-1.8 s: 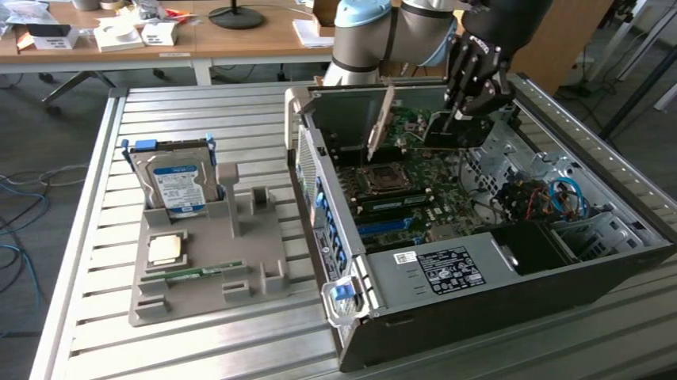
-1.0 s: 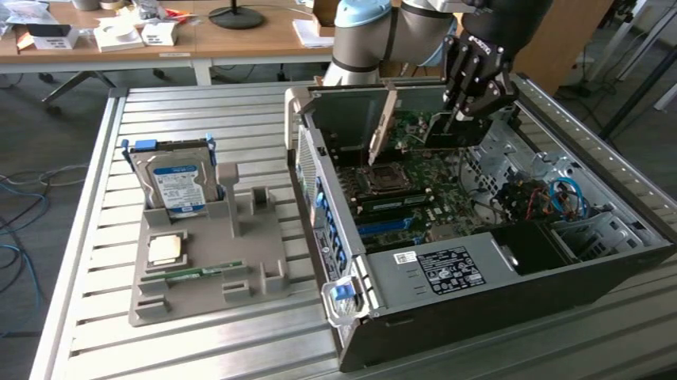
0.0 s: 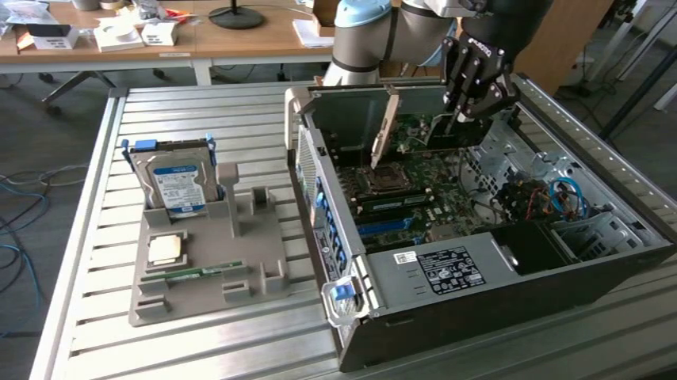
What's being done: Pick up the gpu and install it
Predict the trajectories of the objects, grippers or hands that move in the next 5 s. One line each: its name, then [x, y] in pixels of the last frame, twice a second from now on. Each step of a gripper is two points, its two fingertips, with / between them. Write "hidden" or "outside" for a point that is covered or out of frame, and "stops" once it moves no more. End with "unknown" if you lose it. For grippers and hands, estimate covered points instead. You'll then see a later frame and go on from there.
graphics card: [434, 128] [433, 129] [433, 131] [432, 132] [431, 135] [428, 142] [426, 148] [423, 154] [421, 159] [419, 163] [418, 166]
gripper: [428, 142]/[433, 152] [427, 144]/[433, 153] [426, 147]/[431, 156] [426, 147]/[431, 156] [425, 149]/[430, 158] [422, 154]/[428, 163] [420, 160]/[425, 169] [417, 165]/[422, 173] [415, 169]/[420, 178] [413, 173]/[418, 182] [411, 176]/[416, 185]

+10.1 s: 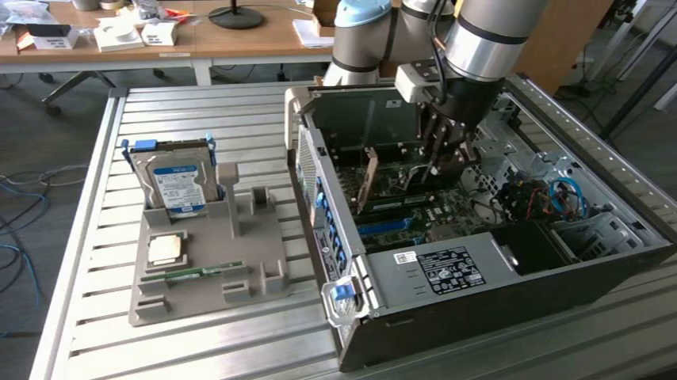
graphics card: [409, 177] [408, 178] [406, 179] [405, 180] [404, 182] [403, 184] [402, 185] [401, 187] [399, 189] stops
gripper: [402, 188]/[406, 197] [400, 188]/[405, 197] [398, 188]/[403, 197] [397, 190]/[401, 199] [395, 192]/[400, 201] [394, 194]/[398, 203] [392, 196]/[396, 205] [391, 198]/[395, 207] [390, 200]/[394, 209] stops

